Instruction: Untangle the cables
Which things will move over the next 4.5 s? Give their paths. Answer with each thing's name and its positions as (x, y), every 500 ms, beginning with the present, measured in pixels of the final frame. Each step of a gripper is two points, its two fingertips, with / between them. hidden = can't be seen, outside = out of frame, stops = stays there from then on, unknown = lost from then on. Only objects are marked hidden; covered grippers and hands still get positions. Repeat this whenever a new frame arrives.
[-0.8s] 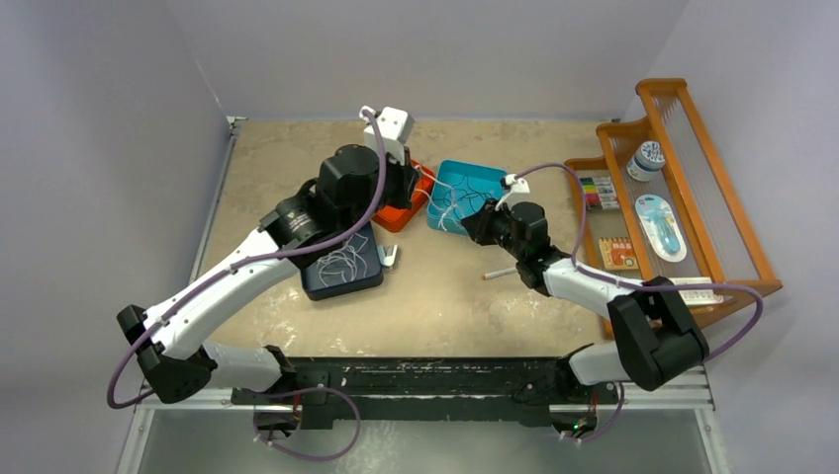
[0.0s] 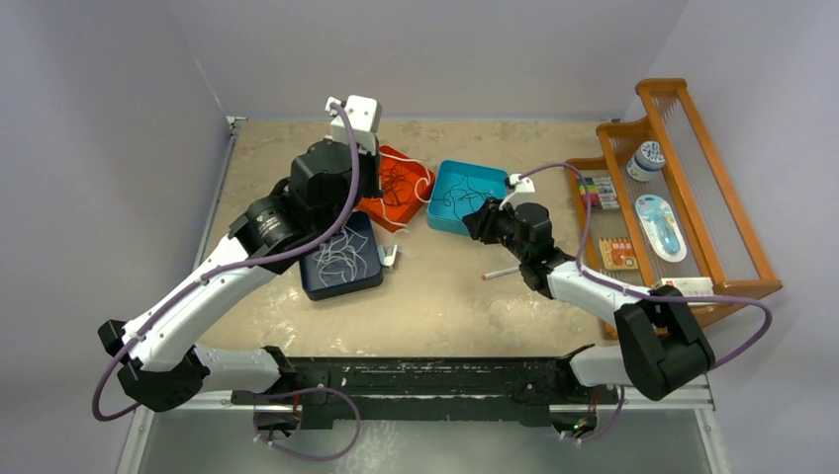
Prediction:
white cable: (408, 187) (355, 210) (345, 229) (343, 244) (343, 252) stops
robot's left gripper: (377, 154)/(379, 155) (330, 144)/(332, 144) (322, 178)/(324, 178) (329, 204)/(331, 204) (330, 230)/(331, 230) (326, 245)/(328, 244) (328, 244)/(330, 244) (319, 239)/(331, 235) (299, 217)/(321, 207) (263, 190)/(290, 179)
robot's right gripper: (464, 217)/(474, 216) (461, 215)/(473, 213) (459, 213)/(471, 211) (459, 213)/(472, 210) (461, 210)/(474, 207) (461, 209)/(475, 206) (465, 208)/(480, 205) (466, 207)/(483, 203) (474, 199)/(492, 195) (516, 158)/(551, 152)

